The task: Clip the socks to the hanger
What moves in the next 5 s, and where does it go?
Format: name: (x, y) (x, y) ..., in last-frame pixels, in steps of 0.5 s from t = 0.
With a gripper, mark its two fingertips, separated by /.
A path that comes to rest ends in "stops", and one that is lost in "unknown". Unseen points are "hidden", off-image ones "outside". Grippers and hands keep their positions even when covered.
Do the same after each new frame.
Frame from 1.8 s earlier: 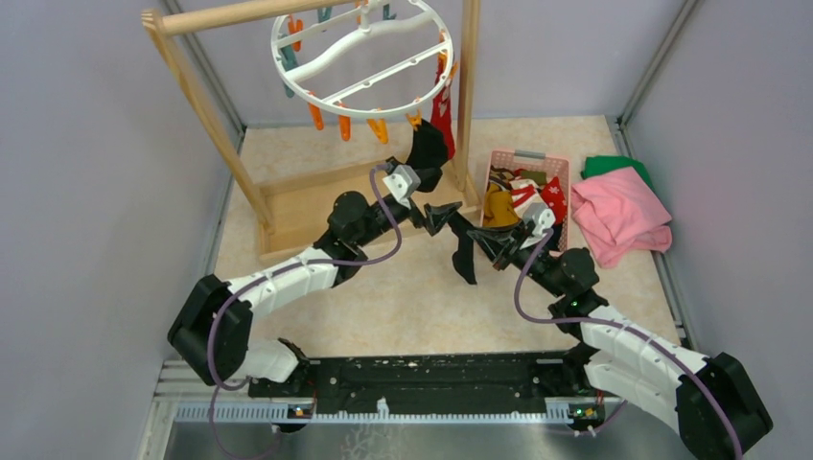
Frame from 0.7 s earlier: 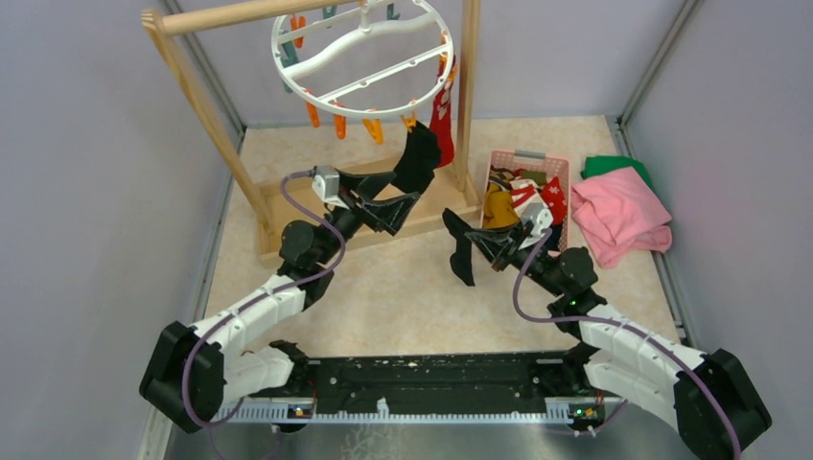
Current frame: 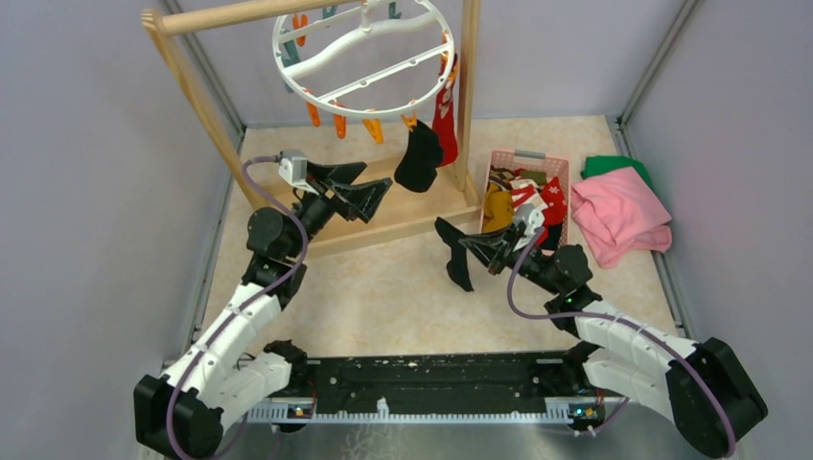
long black sock: (455, 253) (454, 254) (453, 255) (453, 255) (453, 255) (453, 255) (453, 255) (453, 255) (453, 255) (424, 237) (403, 213)
robot's left gripper: (365, 163)/(389, 178) (358, 146)/(381, 149) (363, 130)/(383, 132) (366, 123)/(386, 125) (364, 118)/(383, 119) (362, 115)/(379, 116) (360, 115)/(380, 115) (360, 113)/(377, 113) (366, 113)/(375, 114) stops
robot's right gripper: (461, 236)/(461, 235) (459, 238)/(460, 238) (459, 238)/(460, 238) (459, 238)/(460, 238) (459, 238)/(460, 238) (459, 238)/(460, 238) (459, 238)/(460, 238) (459, 238)/(460, 238) (459, 239)/(459, 238) (441, 238)/(441, 237) (404, 185)/(405, 184)

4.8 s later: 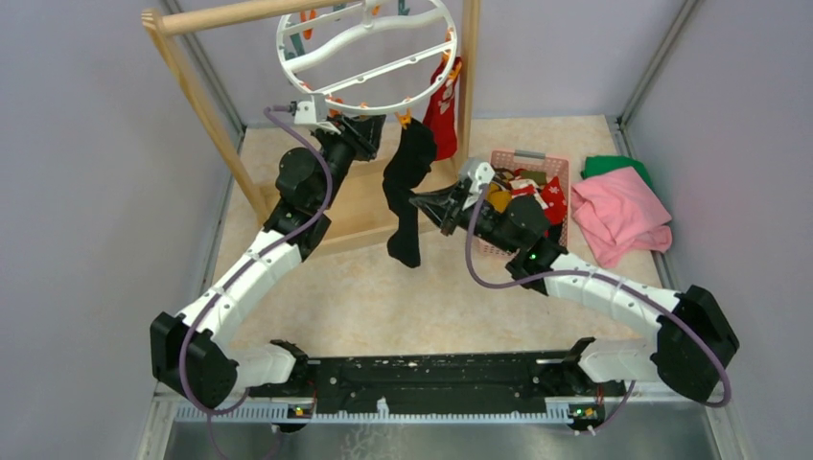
long black sock: (403, 224) (404, 192) (399, 177) (396, 174) (398, 174) (398, 174) (391, 174) (391, 172) (391, 171) (391, 170) (395, 163)
short black sock: (412, 154) (413, 152) (413, 152) (414, 151) (415, 151) (415, 151) (416, 151) (416, 151) (418, 151) (420, 150) (426, 147)
robot's left gripper: (373, 113)/(381, 113) (372, 115)/(380, 114) (373, 115)/(380, 114) (375, 116)/(383, 114) (376, 116)/(384, 115) (376, 116)/(384, 115) (375, 119)/(383, 116) (375, 119)/(382, 116) (375, 119)/(383, 116) (370, 120)/(388, 114) (362, 129)/(392, 123)
robot's right gripper: (410, 197)/(410, 196) (398, 176)/(399, 175) (393, 156)/(393, 155) (394, 151)/(395, 151) (389, 153)/(390, 152) (388, 153)/(389, 153) (384, 155)/(385, 154) (383, 150)/(384, 149) (383, 147)/(384, 146) (383, 146)/(384, 145) (391, 150)/(393, 149)

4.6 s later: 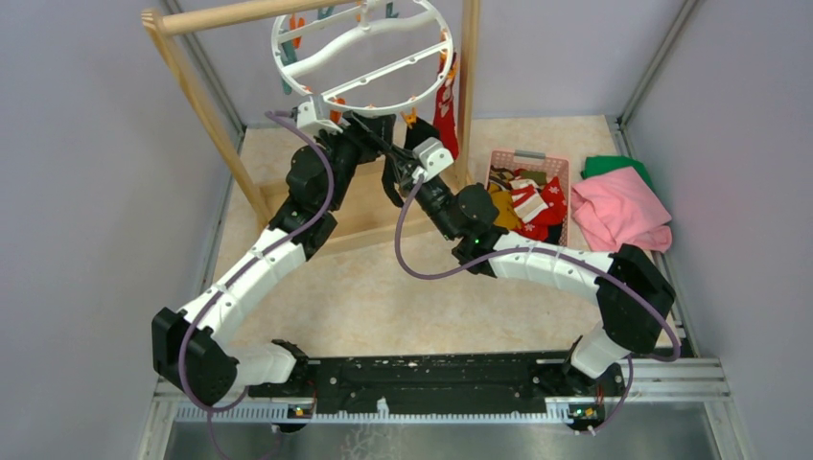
long black sock: (390, 166) (396, 162) (400, 162) (391, 173) (377, 163) (371, 165) (367, 165) (364, 166) stops
short black sock: (422, 150) (428, 146) (432, 144) (422, 154) (413, 158) (409, 160) (404, 162) (399, 163) stops
red patterned sock: (446, 108) (443, 102) (440, 98) (438, 103) (441, 111) (444, 117) (444, 120) stops
red sock with white striped cuff: (540, 200) (540, 200) (540, 200) (540, 200) (540, 200) (540, 200) (539, 198) (537, 195) (534, 192) (521, 193) (477, 212)
robot's left gripper: (368, 121)/(391, 113) (363, 137)/(393, 136) (381, 200)/(404, 224) (384, 251)/(403, 279) (384, 250)/(403, 278) (384, 251)/(404, 277) (383, 250)/(403, 275) (382, 249)/(402, 274) (384, 250)/(403, 275) (395, 253)/(408, 288) (407, 242)/(419, 274)
robot's right gripper: (384, 145)/(385, 144) (396, 154)/(399, 152) (439, 164)/(465, 149) (479, 181)/(509, 166) (517, 183)/(541, 184) (529, 186)/(545, 198) (530, 195)/(543, 205) (536, 197)/(537, 198) (546, 184)/(546, 185) (528, 173)/(529, 173) (452, 211)/(452, 211)

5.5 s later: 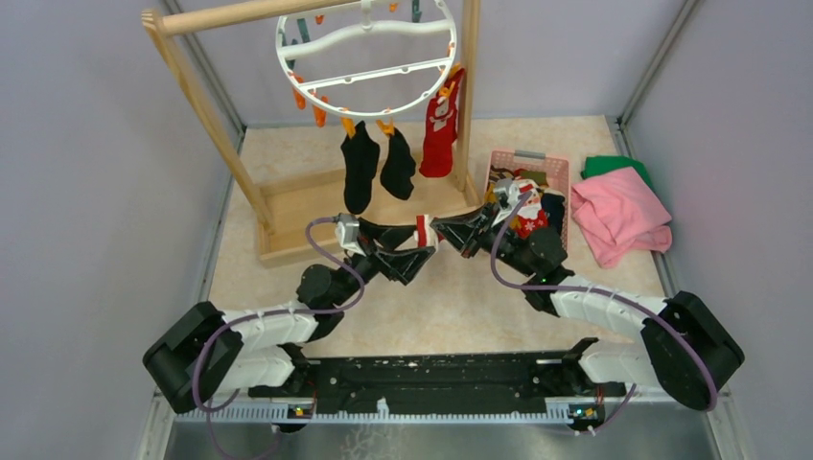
red sock with white striped cuff: (428, 234) (420, 238) (402, 256) (428, 273) (434, 286) (435, 287) (436, 287) (438, 279) (439, 270) (440, 271) (441, 281)
robot's left gripper: (418, 227)/(434, 246) (427, 233)/(427, 233) (418, 256)/(418, 256) (421, 287)/(421, 287) (421, 291)/(421, 291) (416, 280)/(416, 280) (415, 273)/(415, 273) (402, 254)/(414, 280) (379, 223)/(404, 256) (375, 219)/(398, 247) (401, 234)/(410, 269)
robot's right gripper: (431, 221)/(431, 221) (432, 221)/(432, 220) (432, 265)/(443, 226) (428, 293)/(427, 253) (424, 296)/(420, 270) (422, 290)/(420, 275) (421, 278)/(421, 276) (426, 268)/(426, 267) (432, 252)/(432, 251) (434, 244)/(435, 243) (425, 266)/(425, 265)

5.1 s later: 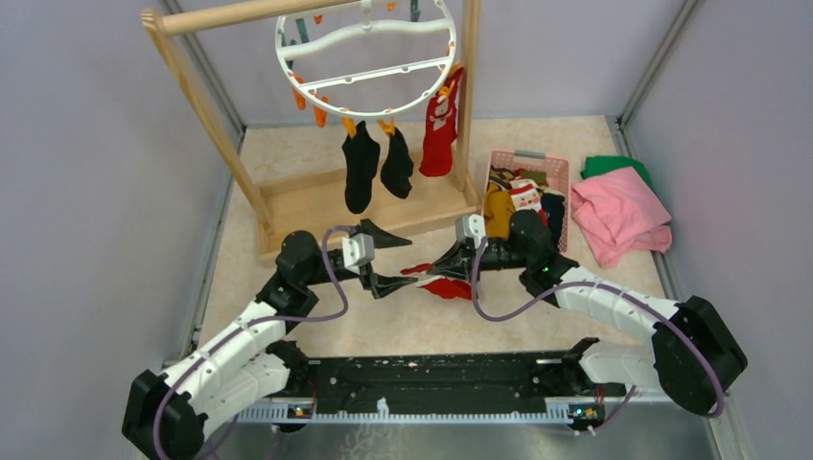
red sock with white striped cuff: (441, 283) (443, 285) (444, 288) (439, 285) (432, 280) (427, 273) (423, 266) (422, 262) (422, 259) (420, 270) (428, 285)
robot's left gripper: (411, 243)/(417, 277) (418, 255)/(421, 278) (422, 262)/(423, 277) (425, 273)/(425, 273) (417, 266)/(417, 266) (405, 245)/(405, 245) (404, 234)/(404, 234) (405, 234)/(405, 234) (403, 233)/(403, 233) (383, 239)/(399, 233) (384, 257)/(401, 291)
robot's right gripper: (426, 270)/(426, 269) (424, 275)/(424, 274) (423, 277)/(423, 276) (423, 277)/(423, 276) (428, 277)/(431, 246) (420, 282)/(425, 249) (402, 280)/(413, 253) (400, 265)/(411, 249) (406, 250)/(406, 249) (417, 246)/(418, 245) (418, 269)/(419, 268)

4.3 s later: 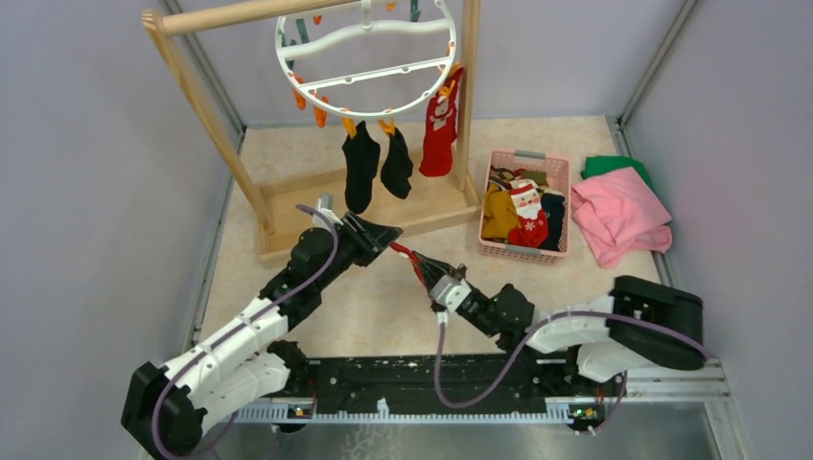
long black sock: (361, 166) (361, 166) (361, 166) (361, 166) (361, 166) (361, 166) (361, 166) (361, 166) (362, 167) (381, 175) (415, 186)
short black sock: (395, 165) (395, 165) (395, 165) (395, 165) (395, 165) (395, 165) (395, 165) (395, 165) (395, 165) (401, 162) (418, 154)
red sock with white striped cuff: (417, 264) (425, 280) (434, 296) (443, 282) (450, 271) stops
robot's left gripper: (394, 236)/(400, 229) (380, 256)/(399, 278) (391, 256)/(406, 294) (377, 214)/(393, 240) (347, 191)/(369, 206) (353, 181)/(368, 190) (362, 182)/(363, 183) (338, 179)/(371, 196) (340, 174)/(366, 184) (370, 180)/(370, 180) (429, 197)/(429, 197)
robot's right gripper: (411, 251)/(412, 250) (419, 260)/(420, 259) (419, 272)/(419, 271) (442, 238)/(443, 237) stops

